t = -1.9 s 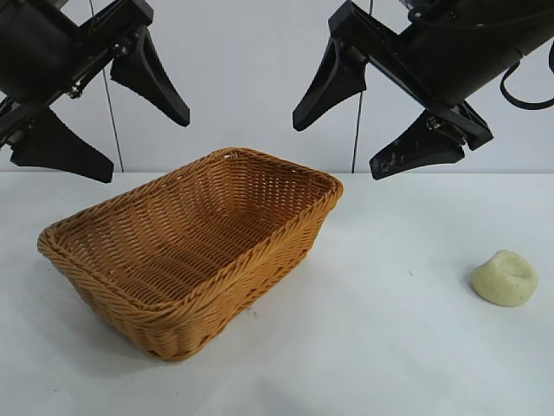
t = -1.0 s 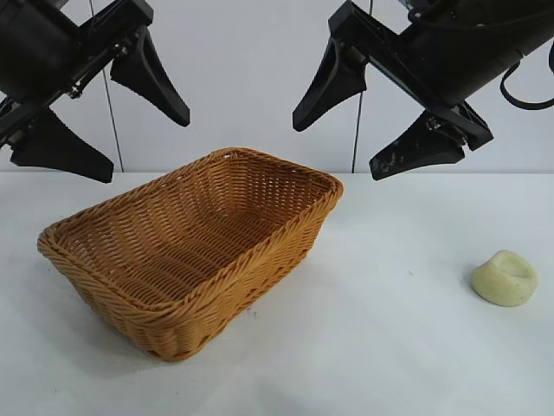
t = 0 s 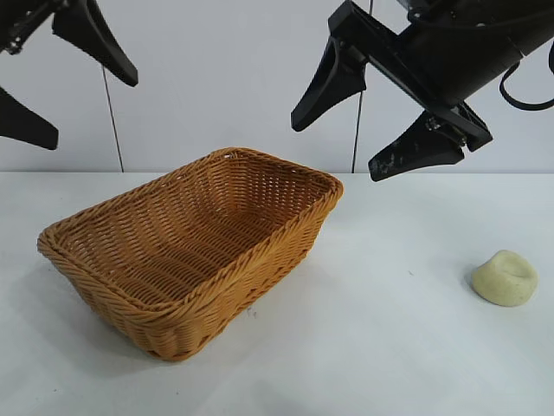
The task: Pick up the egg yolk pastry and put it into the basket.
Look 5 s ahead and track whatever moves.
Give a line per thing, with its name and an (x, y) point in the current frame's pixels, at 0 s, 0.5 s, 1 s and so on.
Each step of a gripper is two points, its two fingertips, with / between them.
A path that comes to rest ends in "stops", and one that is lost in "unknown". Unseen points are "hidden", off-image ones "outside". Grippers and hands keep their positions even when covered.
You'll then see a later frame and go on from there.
brown wicker basket: (190, 250) (190, 250) (190, 250) (190, 250) (199, 254) (217, 257) (241, 255) (250, 257) (250, 262) stops
left gripper: (134, 83)/(55, 146) (92, 140)/(17, 192) (99, 207)/(19, 262) (125, 263)/(41, 328) (109, 278)/(60, 322) (102, 275)/(87, 289) (126, 248)/(104, 247) (145, 238)/(106, 237) (163, 239)/(98, 247) (167, 197)/(93, 206) (154, 137)/(80, 141)

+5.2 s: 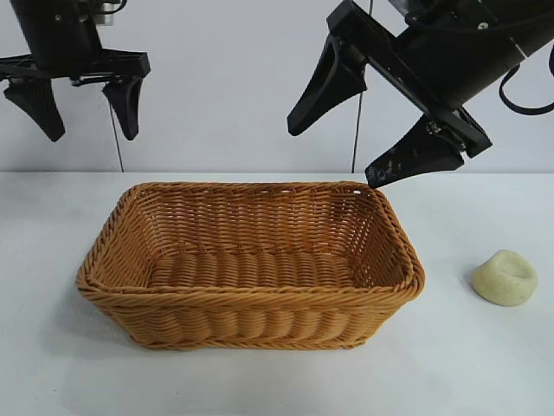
pale yellow egg yolk pastry: (504, 278) (504, 278) (504, 278) (504, 278) (504, 278) (504, 278) (504, 278) (504, 278) (504, 278) (503, 279) (504, 259)
left gripper: (131, 139)/(55, 140) (45, 136)/(2, 137) outside outside outside outside outside outside outside outside outside
right gripper: (291, 131)/(368, 182) (291, 131)/(368, 182) (291, 131)/(368, 182) (291, 131)/(368, 182) (290, 131)/(368, 183) (290, 132)/(368, 183) (359, 160)/(432, 193) (431, 189)/(498, 203) (491, 221)/(552, 220) (491, 264)/(537, 265) (504, 267)/(526, 260)

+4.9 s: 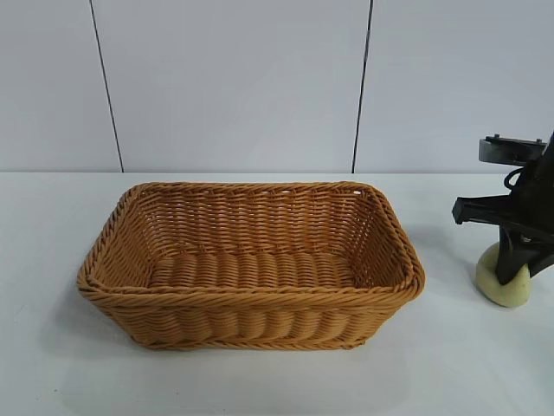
pale yellow egg yolk pastry: (503, 275) (510, 176) (403, 149) (269, 176) (251, 255) (245, 268) stops
right gripper: (503, 283)/(525, 276) (509, 183)/(530, 175) (403, 157)/(425, 144) (269, 187)/(290, 174) (247, 258)/(273, 245) (230, 220)/(294, 208) (301, 159)/(364, 142) (440, 141)/(499, 134) (513, 150)/(552, 145) (503, 137)/(552, 135) outside

